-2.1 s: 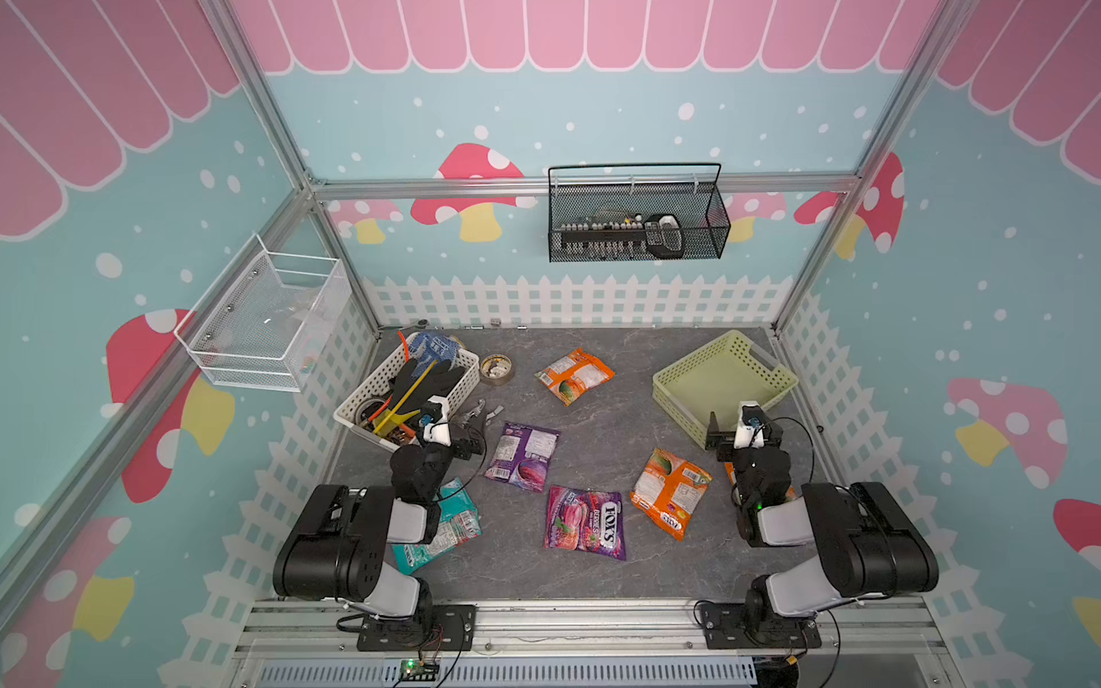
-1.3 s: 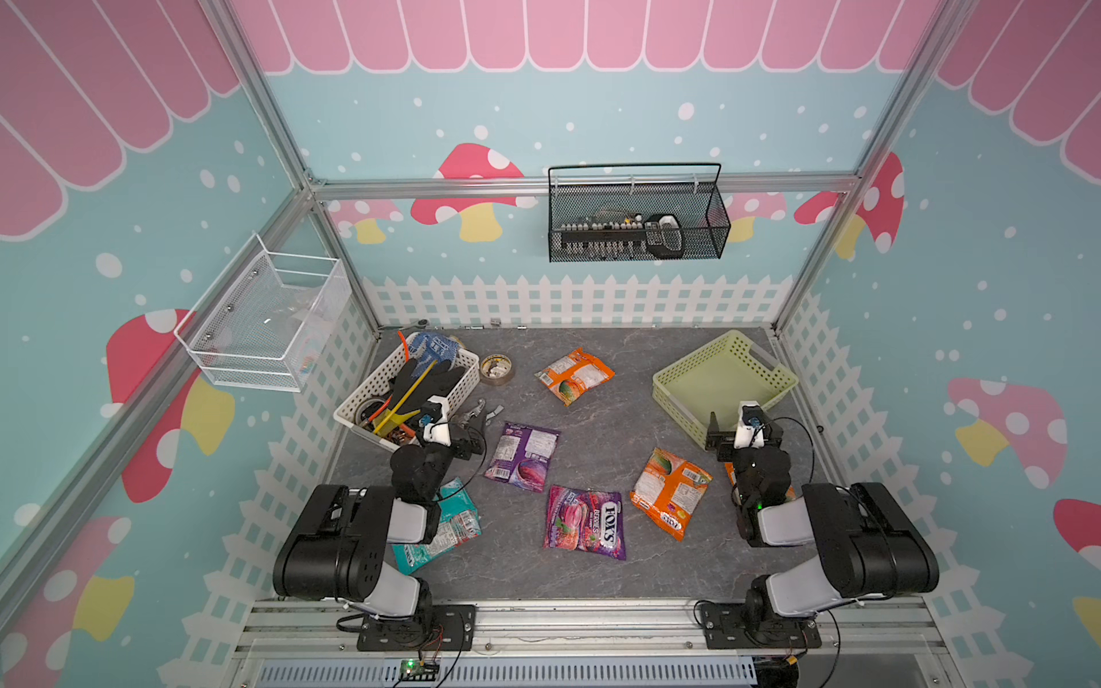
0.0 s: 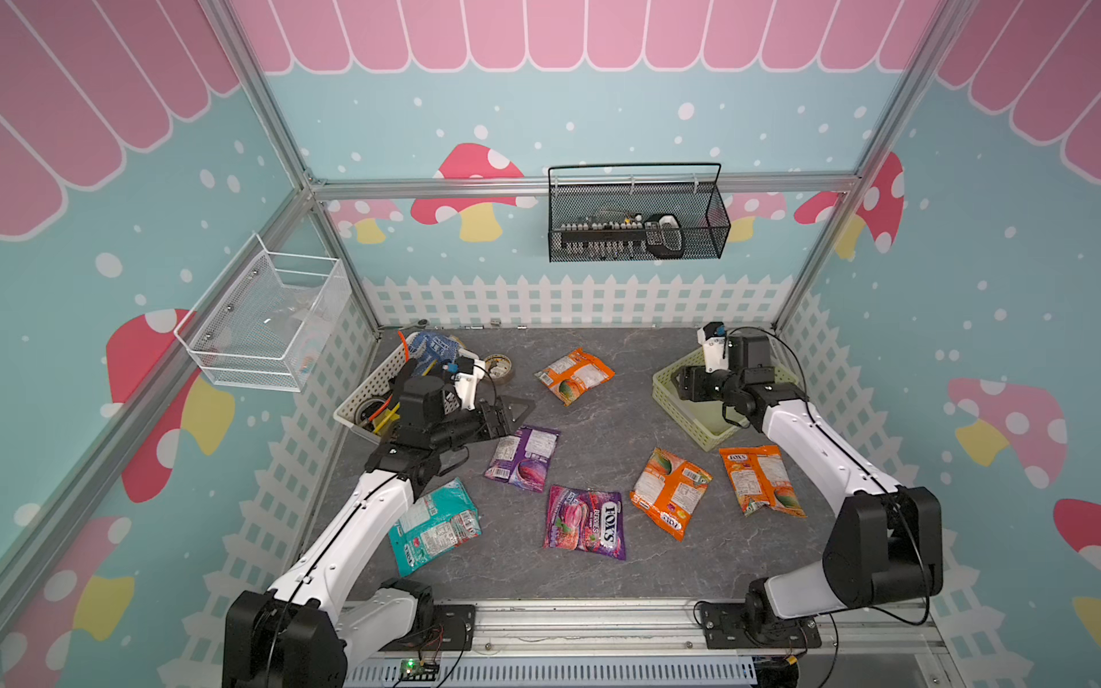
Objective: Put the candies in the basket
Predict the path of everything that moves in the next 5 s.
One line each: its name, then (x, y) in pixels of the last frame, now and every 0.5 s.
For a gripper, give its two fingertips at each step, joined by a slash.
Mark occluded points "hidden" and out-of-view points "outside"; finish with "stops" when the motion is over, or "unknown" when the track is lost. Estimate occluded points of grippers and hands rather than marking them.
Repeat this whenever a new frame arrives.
green plastic basket: (724, 387) (724, 387) (724, 387) (702, 397) (677, 398) (669, 402) stops
robot's left gripper: (508, 411)/(533, 405) (528, 437)/(562, 437) (526, 435)/(560, 437) (522, 431)/(557, 433) (520, 430)/(556, 432) (519, 430)/(554, 431) (523, 435)/(559, 437) (555, 465)/(592, 474) (584, 477)/(611, 481) (624, 497)/(644, 503) (623, 498)/(645, 504)
robot's right gripper: (673, 377)/(702, 375) (661, 398)/(679, 394) (662, 394)/(671, 392) (638, 384)/(643, 384) (605, 382)/(610, 382) (600, 378)/(609, 380) (594, 371)/(631, 378) (644, 464)/(678, 475) (684, 484)/(701, 493) (683, 494)/(699, 504) (686, 496)/(688, 497)

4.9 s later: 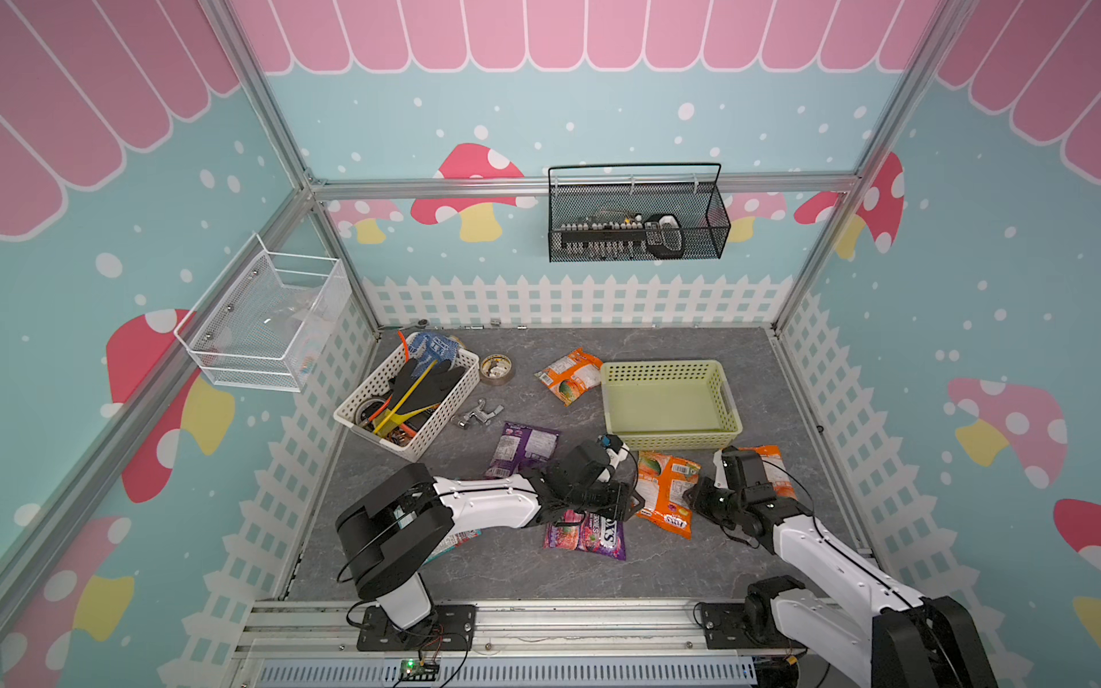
orange candy bag: (666, 492) (673, 480) (686, 416) (670, 399) (655, 391) (645, 400) (643, 406) (642, 406) (645, 406) stops
robot's left gripper: (624, 498)/(644, 504) (617, 483)/(647, 492) (564, 439)/(601, 441) (536, 439)/(573, 439) (533, 444)/(570, 445) (531, 447)/(568, 450) (530, 446)/(567, 450) (529, 446)/(567, 449) (528, 447)/(566, 450) (537, 459)/(568, 461) (541, 488)/(565, 488)
robot's right gripper: (684, 495)/(691, 499) (693, 477)/(694, 477) (703, 412)/(704, 413) (676, 386)/(677, 387) (660, 375)/(661, 376) (643, 383)/(646, 394) (649, 392)/(658, 411) (648, 386)/(664, 408) (656, 374)/(684, 396) (670, 402)/(707, 419) (620, 479)/(647, 480)

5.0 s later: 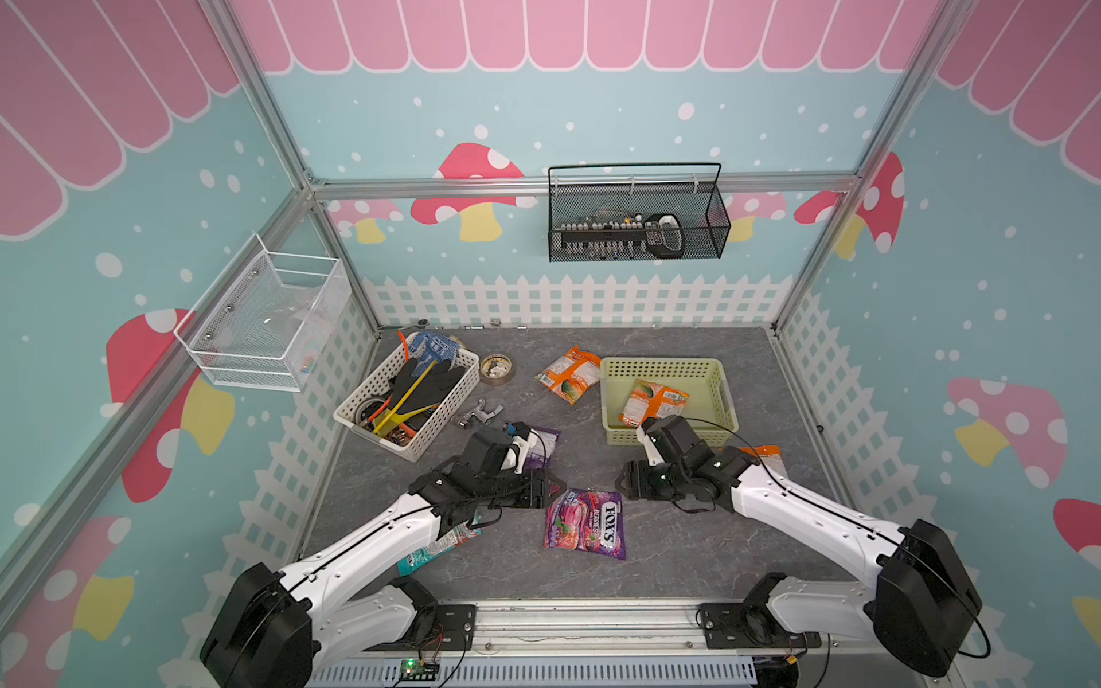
pink and purple Fox's candy bag: (585, 521) (585, 521) (581, 521) (581, 518) (587, 432) (650, 380) (666, 384) (678, 390) (681, 395) stops
robot's left gripper: (541, 488)/(565, 488) (542, 493)/(563, 492) (543, 522)/(553, 520) (546, 520)/(556, 518) (537, 458)/(564, 459) (526, 448)/(563, 457) (524, 448)/(562, 458) (522, 447)/(561, 456) (515, 446)/(555, 453) (494, 464)/(526, 454) (485, 464)/(497, 456)
robot's right gripper: (617, 484)/(643, 485) (603, 510)/(623, 509) (593, 509)/(610, 509) (600, 501)/(601, 501) (594, 422)/(595, 422) (653, 368)/(654, 368) (672, 371)/(673, 371) (679, 375)/(693, 379) (690, 377)/(714, 382) (678, 368)/(718, 375) (571, 433)/(603, 427)

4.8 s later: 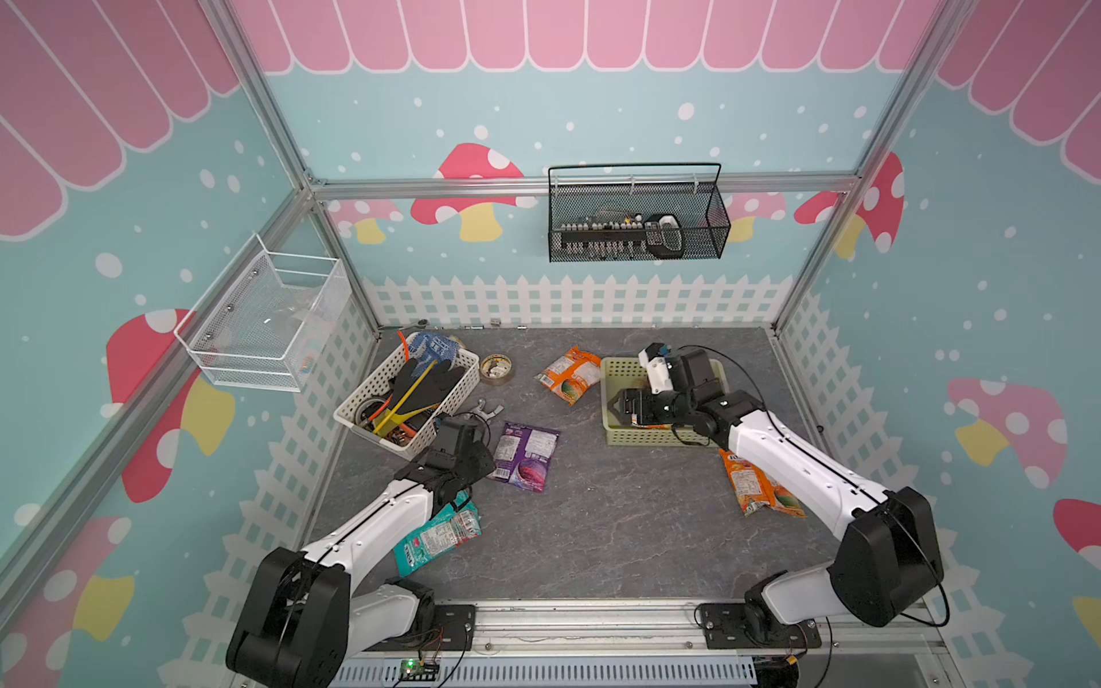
purple candy bag with white labels: (523, 456) (523, 456) (525, 454) (526, 447) (534, 414) (591, 377) (626, 375) (639, 381) (641, 383) (639, 395) (637, 397)
robot's left gripper: (476, 464)/(492, 454) (495, 465)/(502, 460) (497, 469)/(503, 465) (498, 467)/(504, 463) (483, 432)/(504, 422) (486, 428)/(521, 425) (487, 429)/(521, 427) (487, 429)/(521, 427) stops
robot's right gripper: (610, 405)/(647, 403) (549, 450)/(567, 447) (535, 450)/(554, 452) (536, 443)/(538, 444) (537, 412)/(539, 412) (603, 365)/(606, 364) (645, 370)/(647, 371) (647, 374)/(649, 374) (651, 374)/(653, 374) (644, 392)/(645, 392) (646, 385)/(667, 387)

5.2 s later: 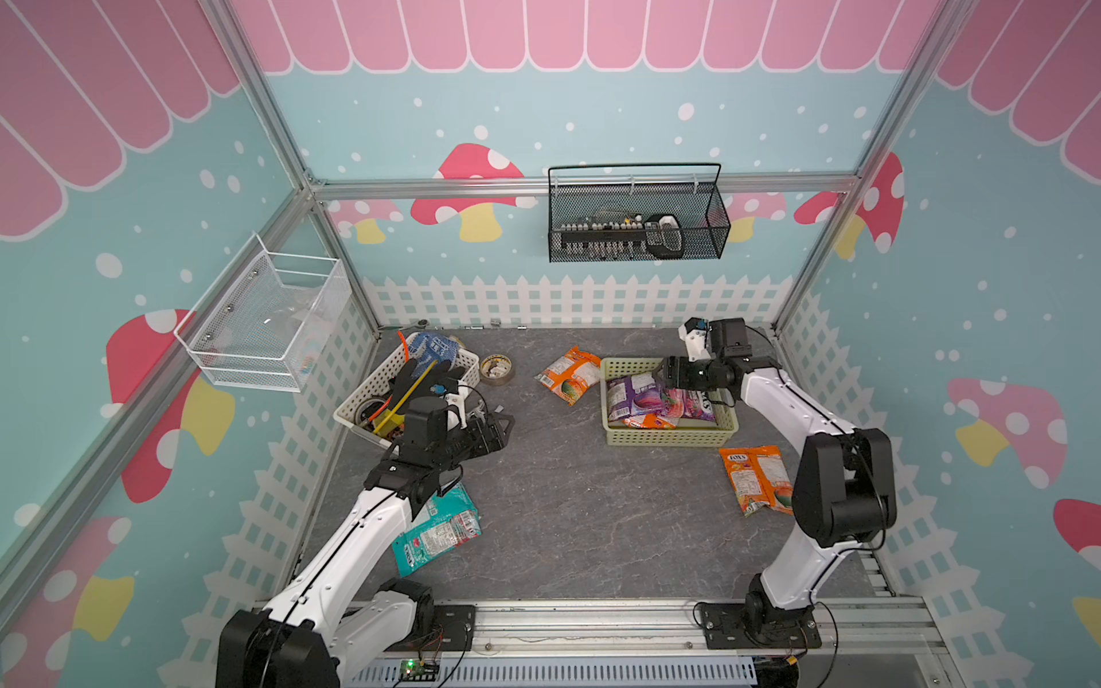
orange candy bag: (573, 375) (573, 375) (573, 375) (574, 374) (558, 375) (550, 378) (546, 383) (552, 376) (626, 370) (662, 382) (678, 387)
robot's left gripper: (481, 429)/(513, 420) (525, 404)/(536, 397) (531, 393)/(543, 384) (541, 389)/(551, 381) (534, 383)/(535, 381) (530, 373)/(531, 372) (529, 379)/(530, 378) (497, 373)/(507, 358) (472, 376)/(495, 353) (471, 384)/(497, 363) (471, 385)/(497, 364)
robot's right gripper: (653, 374)/(679, 376) (621, 393)/(656, 392) (623, 390)/(658, 390) (622, 393)/(657, 394) (617, 396)/(653, 394) (554, 405)/(581, 382) (541, 402)/(550, 391) (550, 384)/(550, 383) (635, 353)/(636, 353) (669, 371)/(670, 371) (678, 368)/(679, 368)

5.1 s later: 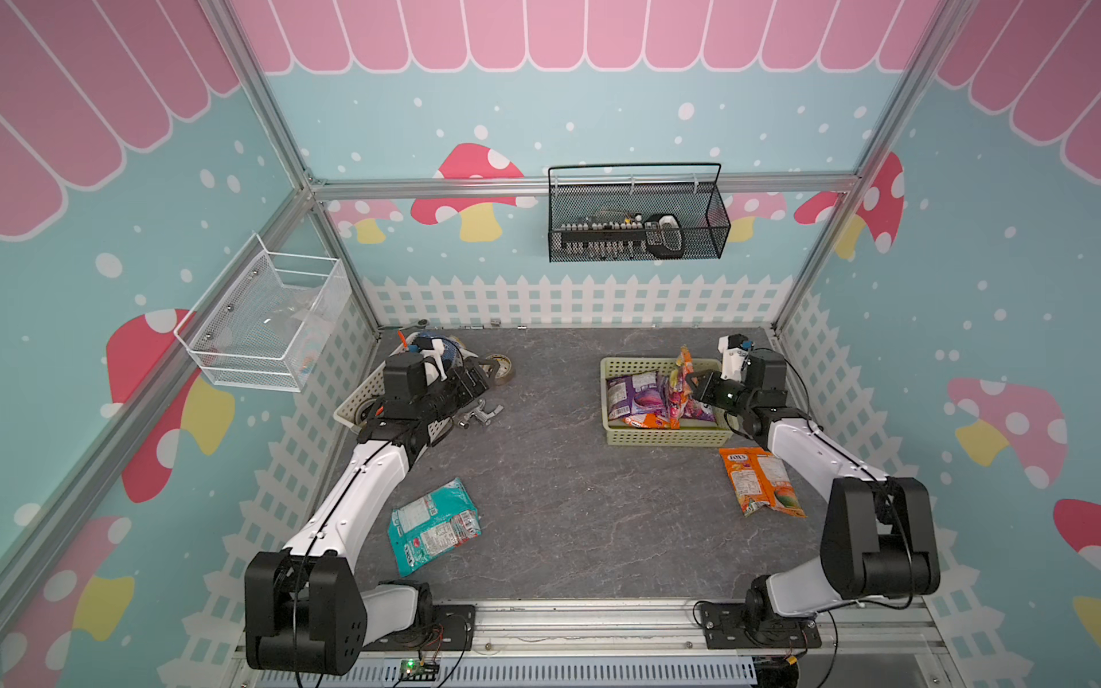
orange candy bag: (681, 387) (681, 376) (640, 349) (664, 397) (675, 397) stops
robot's left gripper: (471, 385)/(497, 364) (471, 388)/(497, 367) (470, 393)/(497, 371) (470, 395)/(497, 373) (471, 407)/(499, 384) (427, 465)/(446, 439) (418, 503)/(430, 485) (430, 502)/(440, 484) (430, 501)/(440, 484) (430, 502)/(441, 484) (425, 476)/(441, 452)
robot's right gripper: (687, 377)/(688, 377) (690, 369)/(691, 370) (659, 347)/(659, 347) (691, 403)/(691, 404) (701, 397)/(713, 401) (691, 371)/(726, 380) (584, 414)/(611, 406) (488, 488)/(499, 480) (465, 499)/(474, 492) (462, 500)/(466, 497) (481, 492)/(482, 492)

